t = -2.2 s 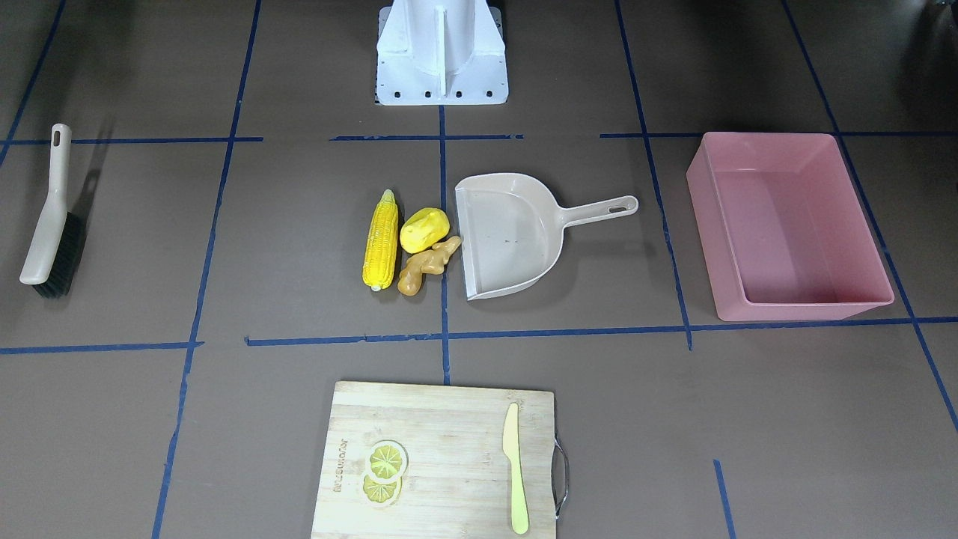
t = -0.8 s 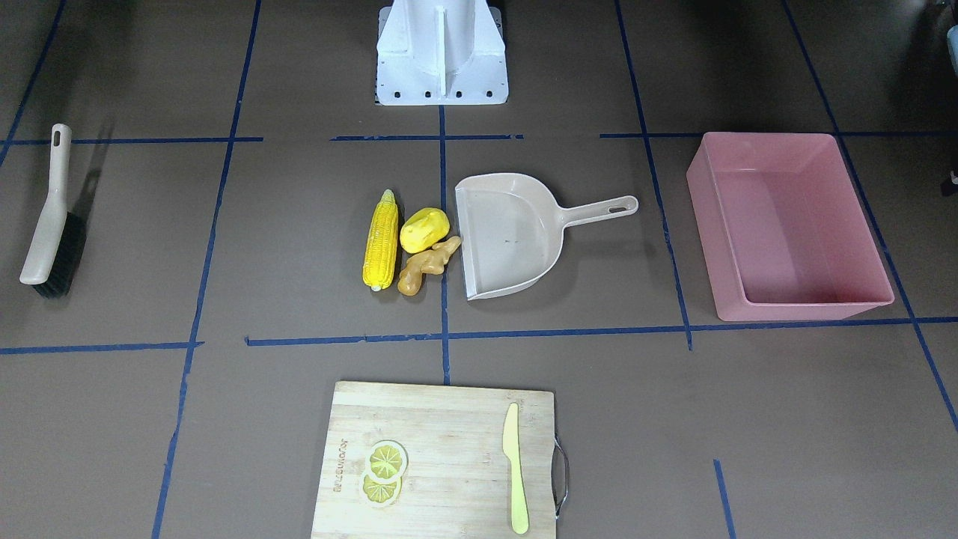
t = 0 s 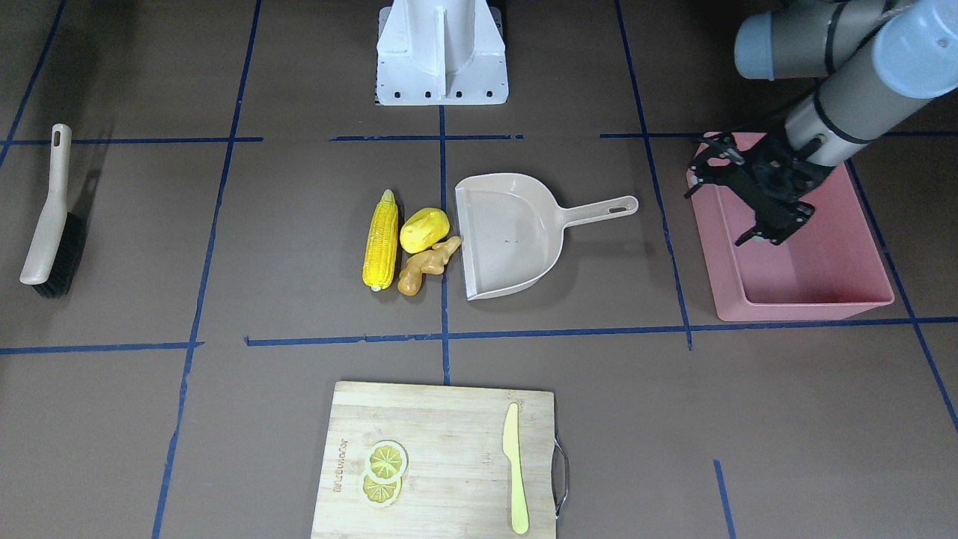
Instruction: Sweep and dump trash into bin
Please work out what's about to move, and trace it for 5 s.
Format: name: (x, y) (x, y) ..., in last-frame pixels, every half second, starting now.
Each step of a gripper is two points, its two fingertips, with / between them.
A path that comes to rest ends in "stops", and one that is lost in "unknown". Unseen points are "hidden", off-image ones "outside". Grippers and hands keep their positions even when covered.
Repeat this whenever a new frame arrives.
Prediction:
white brush with black bristles: (54, 226) (54, 226) (54, 226) (54, 226) (54, 226) (54, 226) (54, 226) (54, 226) (60, 226) (96, 228) (191, 232)
robot's left gripper: (754, 243)/(706, 201) (626, 238)/(593, 191) (605, 245)/(589, 198) (600, 242)/(589, 196) (592, 244)/(584, 201) (583, 236)/(579, 217) stops
robot's right gripper: outside outside outside outside outside outside (42, 185)/outside (66, 168)/(15, 171) (84, 169)/(37, 172) (105, 172)/(90, 175) (203, 183)/(190, 189)

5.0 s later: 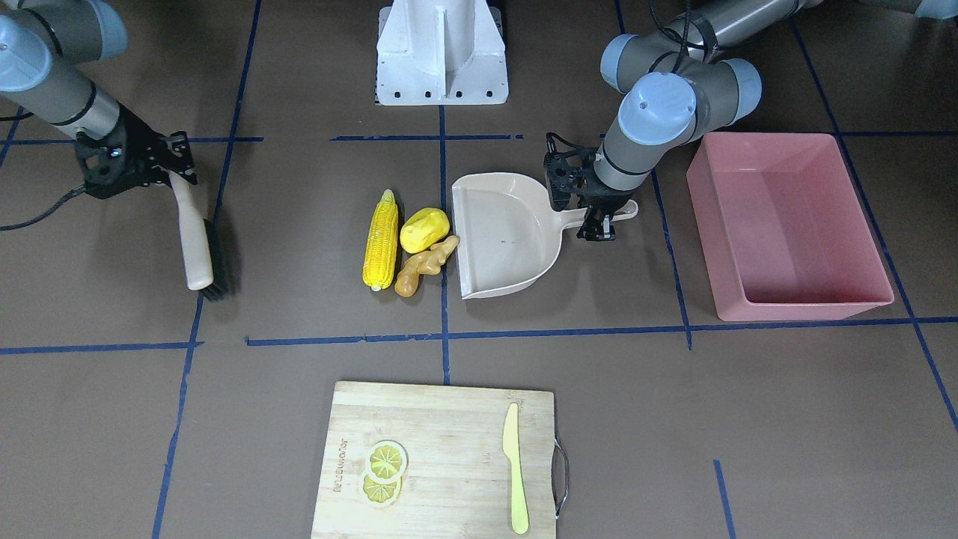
beige dustpan: (518, 232) (518, 235) (519, 237) (518, 239) (512, 237) (505, 235) (498, 234) (481, 235) (471, 235) stops
white brush with black bristles: (196, 232) (240, 233) (283, 233) (322, 233) (343, 228) (364, 223) (384, 218) (405, 218) (393, 218) (343, 220) (292, 222)
yellow corn cob: (382, 243) (382, 243) (382, 243) (383, 242) (392, 241) (401, 239) (412, 237) (436, 232) (448, 229) stops
yellow potato: (424, 229) (424, 229) (424, 229) (424, 229) (428, 229) (432, 229) (438, 228) (459, 216) (470, 209) stops
ginger root: (424, 265) (425, 266) (426, 267) (428, 268) (434, 270) (440, 272) (448, 272) (474, 257) (488, 248) stops
robot's left gripper: (582, 236)/(579, 221) (587, 245)/(584, 230) (588, 243)/(585, 228) (583, 238)/(580, 223) (576, 235)/(573, 220) (573, 234)/(569, 220) (557, 231)/(554, 217) (538, 229)/(534, 214) stops
robot's right gripper: (209, 184)/(195, 189) (269, 187)/(255, 193) (299, 179)/(285, 184) (324, 181)/(310, 185) (354, 177)/(340, 179) (377, 166)/(363, 169) (399, 167)/(385, 169) (423, 166)/(409, 168) (428, 167)/(414, 169) (409, 174)/(394, 176) (314, 167)/(299, 168)

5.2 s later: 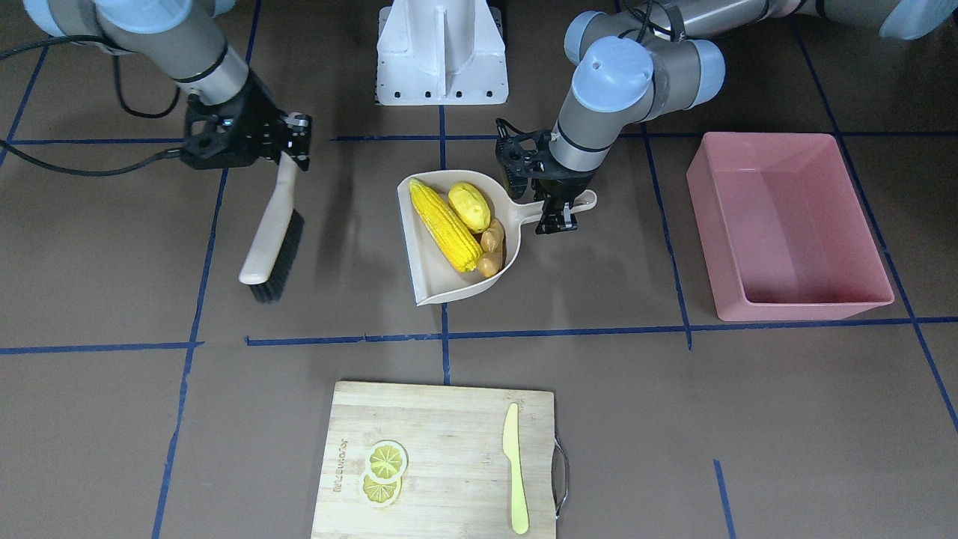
beige dustpan: (470, 232) (544, 243) (671, 231) (792, 216) (856, 206) (885, 197) (884, 190) (882, 183) (797, 187) (683, 195) (568, 203)
white brush with black bristles: (275, 223) (100, 216) (38, 219) (0, 222) stops
yellow corn cob: (445, 226) (514, 235) (641, 225) (761, 212) (822, 202) (827, 204) (784, 217) (740, 229) (729, 232) stops
yellow potato: (469, 207) (534, 211) (655, 197) (771, 183) (838, 176) (844, 175) (795, 180) (746, 184) (733, 186) stops
ginger root: (491, 247) (573, 256) (707, 240) (831, 222) (893, 212) (898, 208) (852, 210) (807, 212) (795, 213) stops
robot's left gripper: (549, 233)/(544, 218) (621, 236)/(613, 219) (729, 225)/(717, 209) (870, 198)/(855, 184) (957, 186)/(942, 172) outside outside outside (895, 179)/(883, 164) (675, 182)/(670, 166) (603, 202)/(600, 188)
robot's right gripper: (266, 171)/(250, 171) (115, 156)/(98, 157) (27, 148)/(9, 149) (11, 153)/outside (11, 153)/outside (11, 153)/outside (12, 153)/outside (13, 153)/outside stops

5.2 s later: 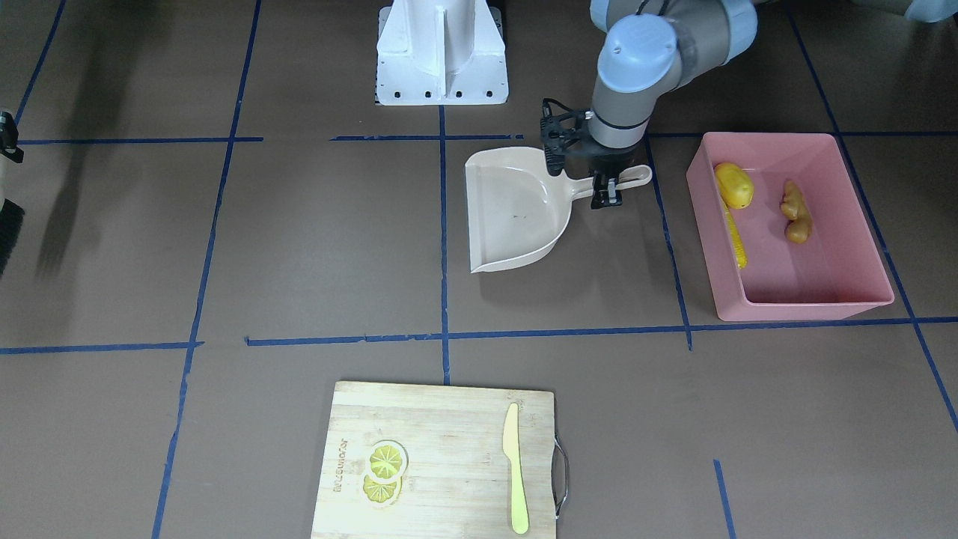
beige dustpan: (530, 205) (522, 208) (514, 212) stops
white brush with black bristles: (0, 226) (1, 227) (3, 227) (18, 227) (39, 227) (55, 225) (60, 222) stops
robot's left gripper: (593, 210)/(590, 195) (582, 213)/(580, 199) (578, 213)/(575, 199) (572, 218)/(568, 197) (620, 229)/(603, 185) (752, 241)/(713, 196) (849, 238)/(792, 200) (936, 221)/(871, 194) outside outside outside
robot's right gripper: (19, 157)/(2, 158) (20, 158)/(3, 159) (21, 159)/(5, 160) (27, 161)/(10, 162) (56, 164)/(40, 165) (82, 169)/(67, 170) (84, 168)/(68, 169) (88, 162)/(45, 165) (30, 157)/outside outside outside

